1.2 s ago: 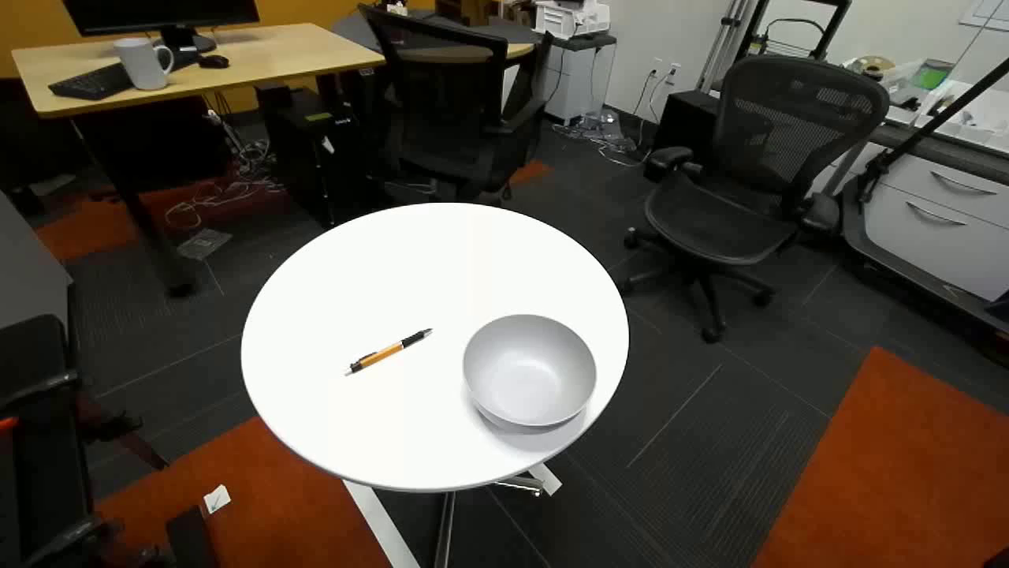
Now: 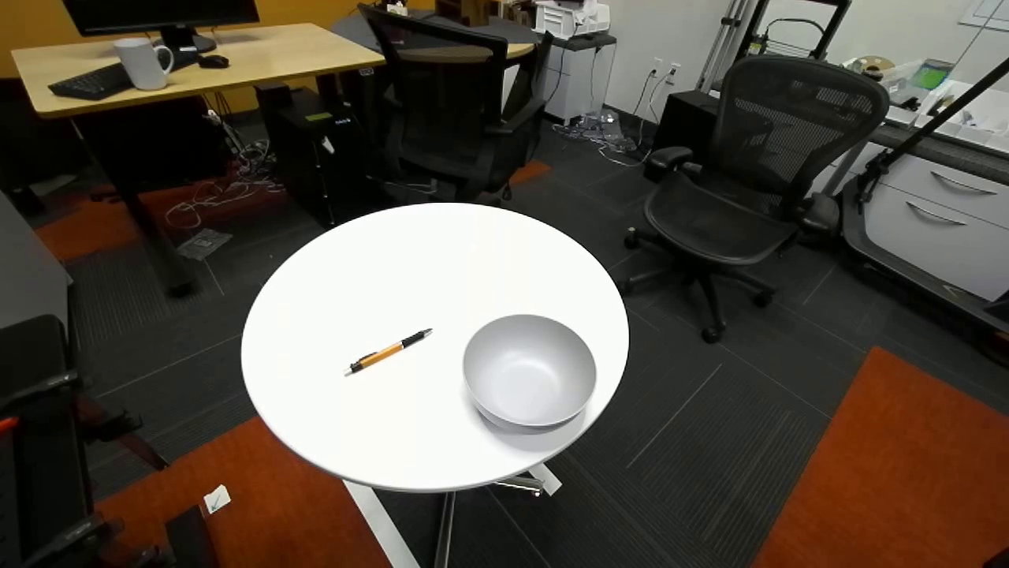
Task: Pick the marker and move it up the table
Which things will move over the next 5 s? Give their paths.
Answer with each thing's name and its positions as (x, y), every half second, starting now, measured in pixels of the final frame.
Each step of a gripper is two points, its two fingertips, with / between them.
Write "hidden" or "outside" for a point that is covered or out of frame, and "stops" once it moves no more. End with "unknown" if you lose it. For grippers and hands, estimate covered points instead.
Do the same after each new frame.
orange and black pen: (389, 352) (389, 352) (389, 352) (389, 352) (389, 352) (389, 352) (389, 352) (389, 352) (390, 351) (390, 350) (400, 329)
gripper: outside (163, 189)/(177, 129) (255, 272)/(257, 218) (299, 304)/(295, 257) (307, 303)/(301, 257) (376, 322)/(358, 282) (389, 352)/(372, 310) (402, 353)/(384, 312) (408, 360)/(392, 324) (407, 355)/(401, 343) (417, 331)/(414, 325)

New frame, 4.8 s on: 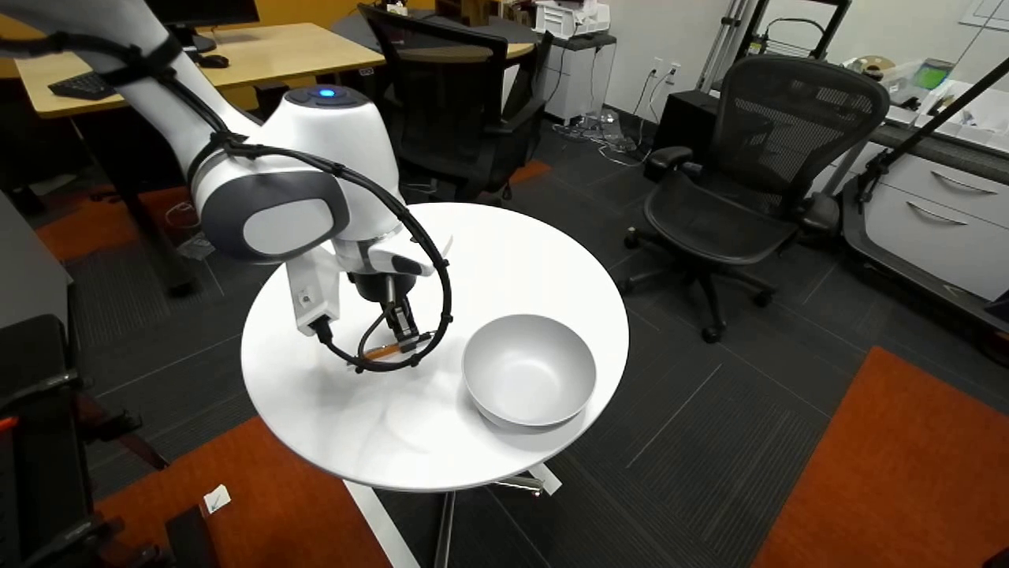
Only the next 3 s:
orange and black pen: (391, 349) (415, 298) (448, 259) (473, 248) (489, 248) (495, 257) (495, 259)
gripper: (410, 347)/(408, 341) (430, 298)/(427, 292) (462, 255)/(458, 251) (488, 241)/(484, 238) (502, 244)/(497, 240) (509, 245)/(500, 237) (518, 245)/(493, 224)

